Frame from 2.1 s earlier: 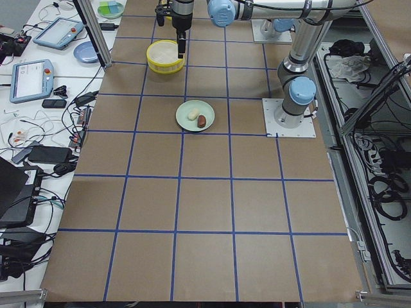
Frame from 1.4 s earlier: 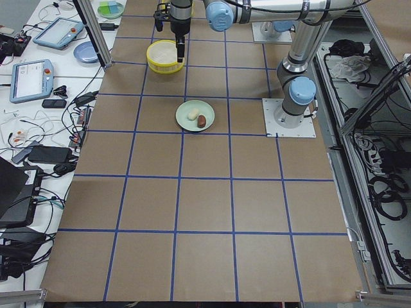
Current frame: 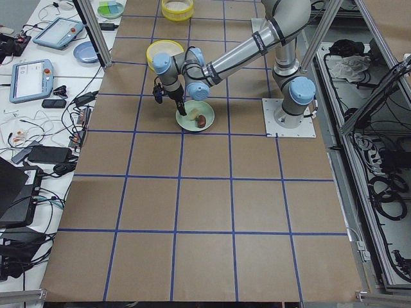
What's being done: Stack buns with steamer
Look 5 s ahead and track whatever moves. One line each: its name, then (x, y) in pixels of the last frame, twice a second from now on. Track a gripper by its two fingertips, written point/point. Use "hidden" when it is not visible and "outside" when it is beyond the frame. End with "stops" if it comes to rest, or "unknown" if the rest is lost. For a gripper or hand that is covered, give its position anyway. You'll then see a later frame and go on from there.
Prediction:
white bun: (193, 114) (193, 114) (189, 109) (181, 101) (173, 93) (168, 68) (165, 54) (167, 58) hidden hidden hidden
yellow steamer tray: (177, 9) (177, 9) (177, 9) (177, 9) (177, 9) (177, 9) (177, 8) (176, 6) (173, 6) (169, 5) (165, 11)
robot's left gripper: (185, 115)/(182, 102) (191, 117)/(188, 104) (193, 114)/(192, 111) (187, 111)/(187, 110) (171, 91)/(171, 91) (160, 58)/(160, 58) (160, 50)/(160, 49) (164, 54)/(163, 53) (163, 62)/(159, 50) (163, 71)/(157, 57) (173, 99)/(170, 86)
robot's right gripper: outside outside outside outside outside (177, 1)/outside outside outside outside outside outside

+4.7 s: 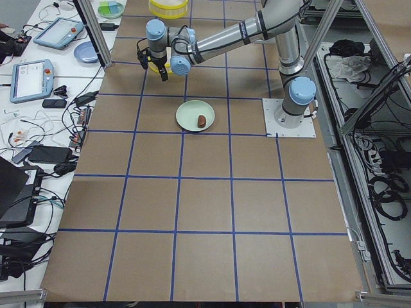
brown bun: (202, 121) (202, 121) (202, 121) (201, 121) (198, 121) (194, 120) (190, 118) (175, 92) (165, 68) (164, 50) (164, 40)
yellow steamer tray: (168, 5) (164, 14) (162, 29) (161, 43) (162, 45) (163, 47) stops
robot's left gripper: (164, 80)/(159, 66) (178, 108)/(176, 96) (193, 124)/(191, 111) (203, 124)/(201, 111) (205, 126)/(203, 113) (201, 124)/(200, 118) (190, 121)/(190, 118) (174, 103)/(173, 101) (161, 65)/(160, 63) (159, 39)/(158, 37) (160, 39)/(157, 34)
robot's right gripper: outside (169, 4)/(169, 3) (171, 24)/(171, 23) (167, 34)/(167, 33) (167, 34)/(167, 34) (169, 35)/(170, 35) (170, 37)/(170, 37) (169, 39)/(172, 35) (170, 21)/(174, 12) outside outside

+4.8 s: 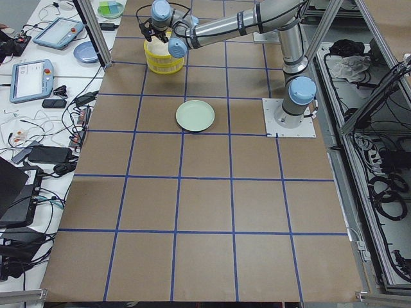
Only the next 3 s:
robot's left gripper: (160, 38)/(159, 35) (161, 42)/(154, 29) (159, 50)/(153, 35) (161, 70)/(159, 57) (176, 68)/(175, 57) (184, 60)/(182, 47) (186, 59)/(184, 46)

